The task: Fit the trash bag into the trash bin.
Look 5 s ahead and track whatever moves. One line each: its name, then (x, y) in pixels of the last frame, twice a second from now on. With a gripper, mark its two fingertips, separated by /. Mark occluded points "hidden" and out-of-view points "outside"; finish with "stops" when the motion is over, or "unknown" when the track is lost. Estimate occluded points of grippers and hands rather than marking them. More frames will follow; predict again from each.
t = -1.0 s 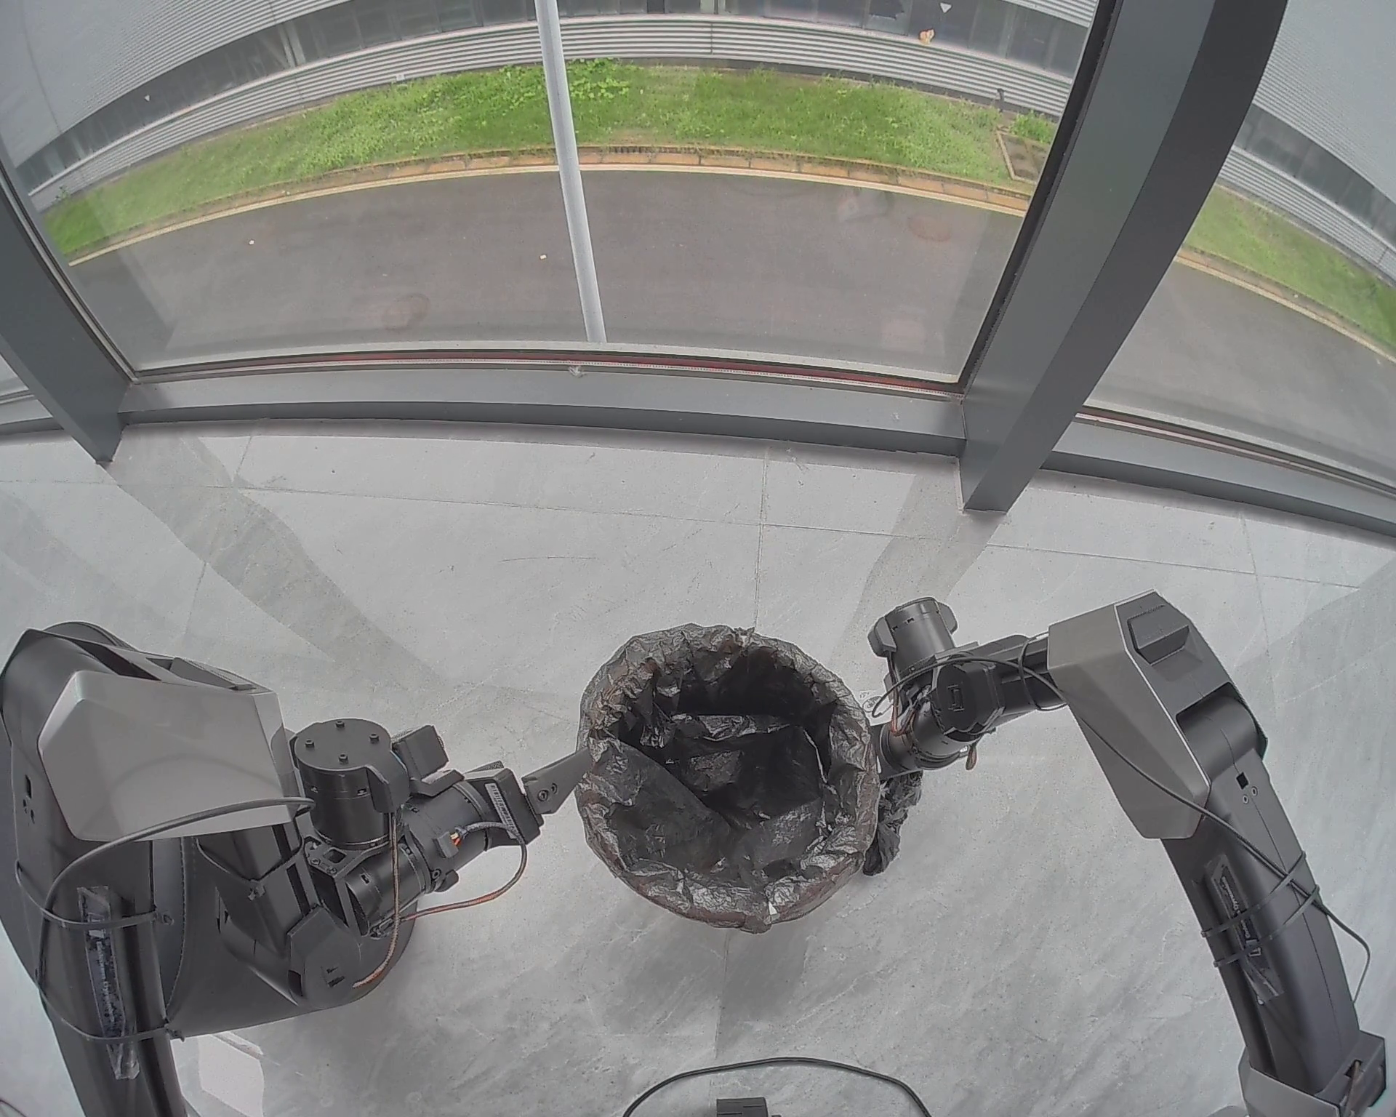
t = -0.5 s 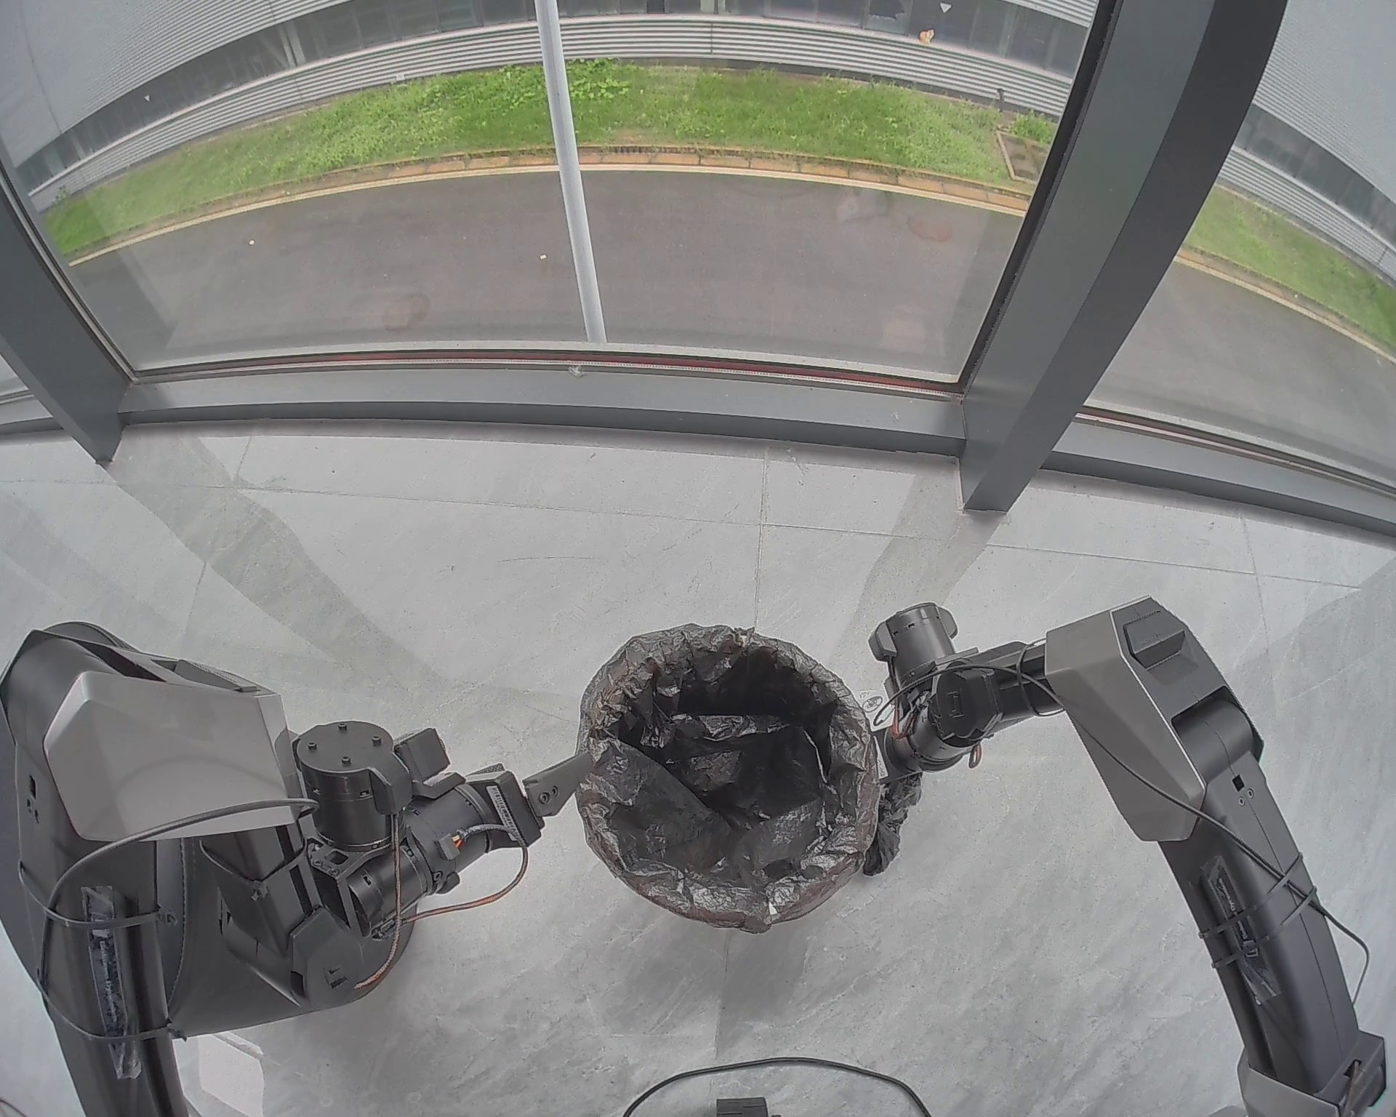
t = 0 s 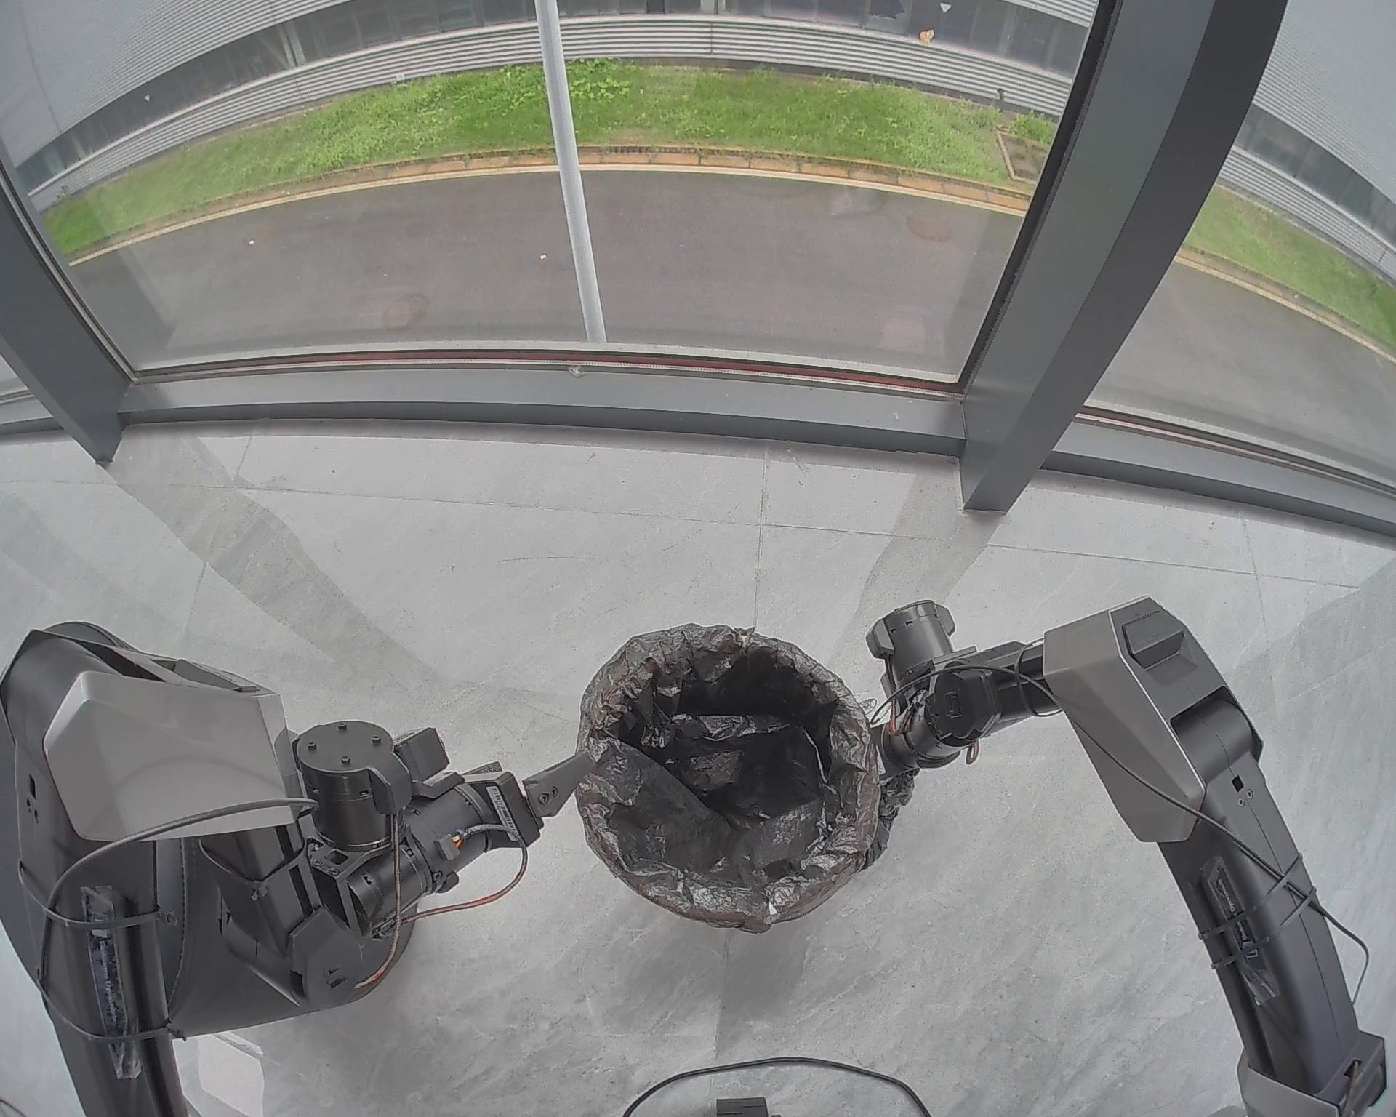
crumpled black and white plastic bag: (875, 812) (921, 822) (1047, 903) (809, 851) (742, 810) (743, 801) (755, 812) stops
robot's right gripper: (891, 756)/(897, 754) (936, 763)/(941, 759) (1049, 847)/(1054, 841) (860, 807)/(870, 806) (753, 792)/(762, 792) (760, 760)/(768, 759) (696, 768)/(807, 743) (674, 744)/(782, 719) (701, 774)/(800, 749) (709, 807)/(807, 779) (716, 824)/(812, 796)

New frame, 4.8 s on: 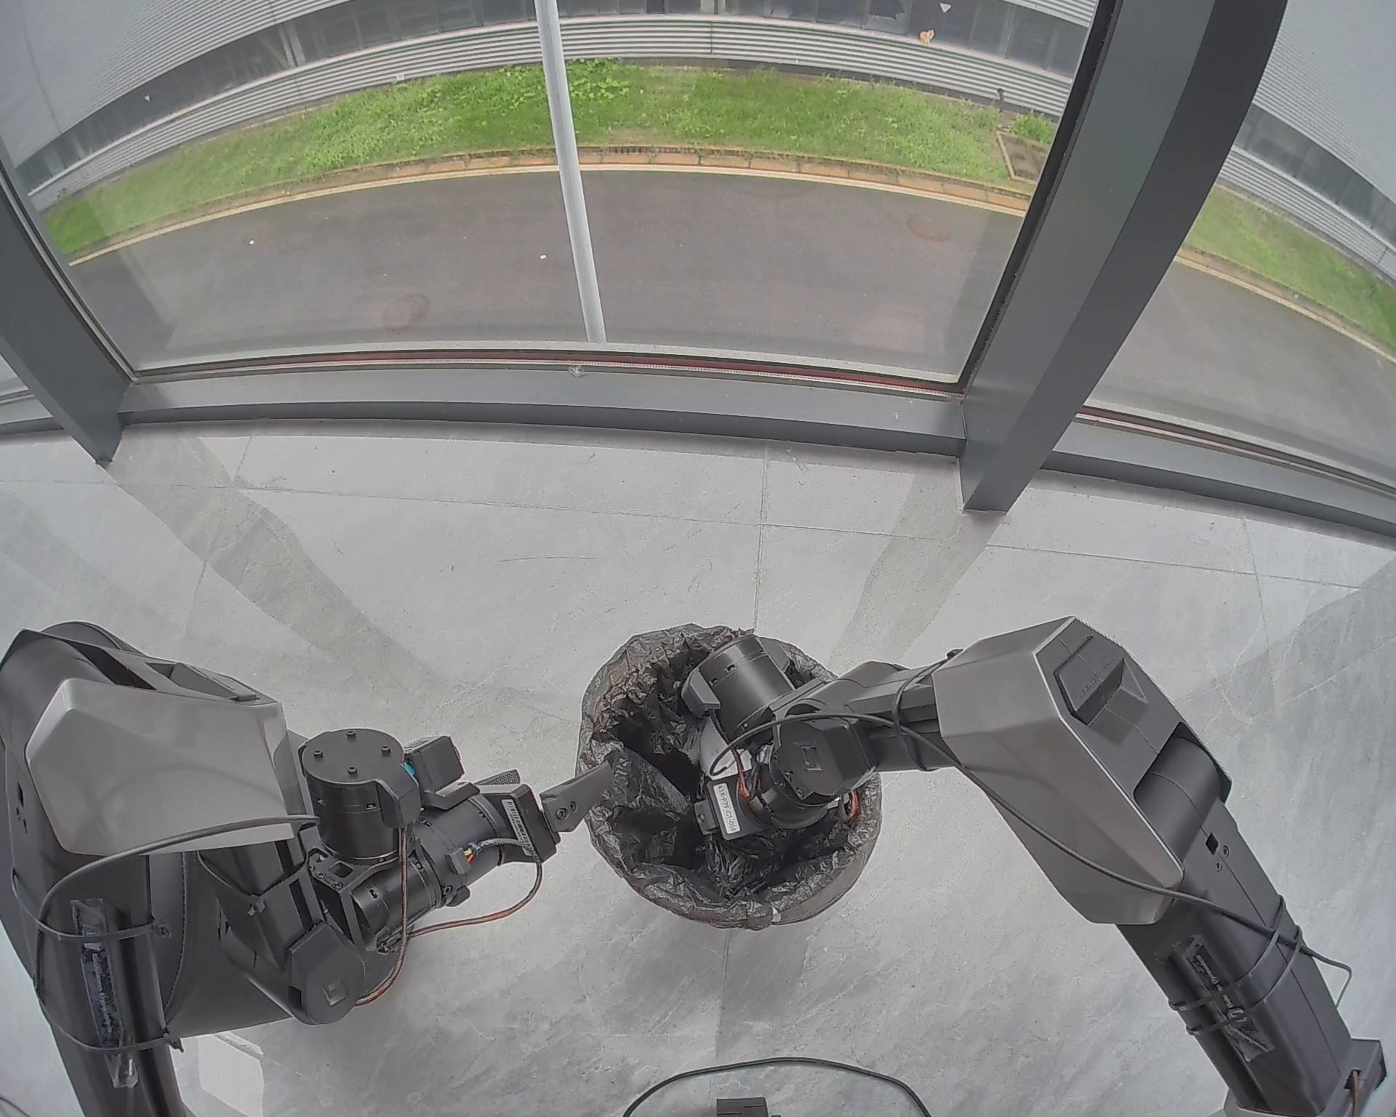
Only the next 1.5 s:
robot's left gripper: (521, 781)/(608, 776) (521, 781)/(608, 776) (503, 745)/(594, 739) (352, 660)/(461, 684)
robot's right gripper: (714, 822)/(810, 794) (711, 816)/(808, 787) (685, 751)/(794, 715) (893, 738)/(992, 655)

